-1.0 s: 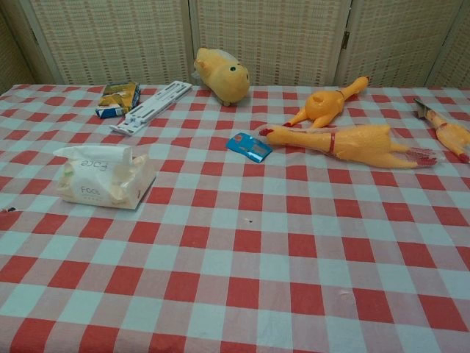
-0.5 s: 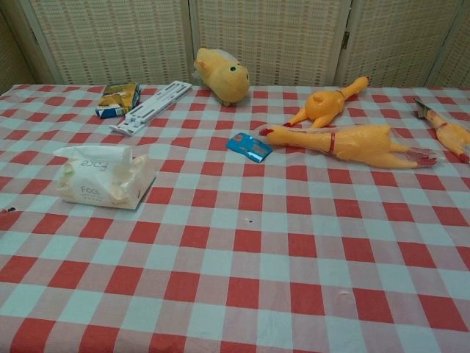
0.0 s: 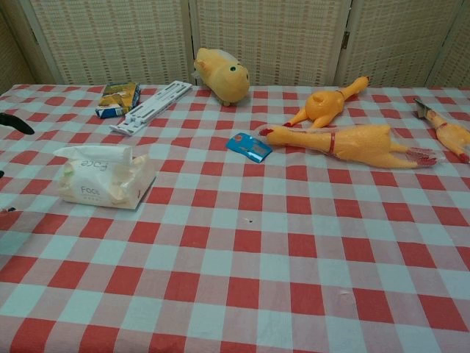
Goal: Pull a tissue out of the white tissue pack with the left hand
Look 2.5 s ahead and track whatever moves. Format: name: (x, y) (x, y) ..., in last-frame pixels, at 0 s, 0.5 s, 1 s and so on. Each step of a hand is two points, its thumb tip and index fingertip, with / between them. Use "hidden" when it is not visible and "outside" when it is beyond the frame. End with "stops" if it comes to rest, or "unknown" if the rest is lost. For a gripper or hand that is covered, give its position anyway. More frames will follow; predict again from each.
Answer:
white tissue: (95, 158) (95, 158) (95, 163) (93, 161) (63, 138) hidden
left robot hand: (2, 174)/(32, 132) (58, 167)/(79, 135) (74, 161)/(81, 151) (70, 152)/(74, 148) (14, 112)/(19, 107) outside

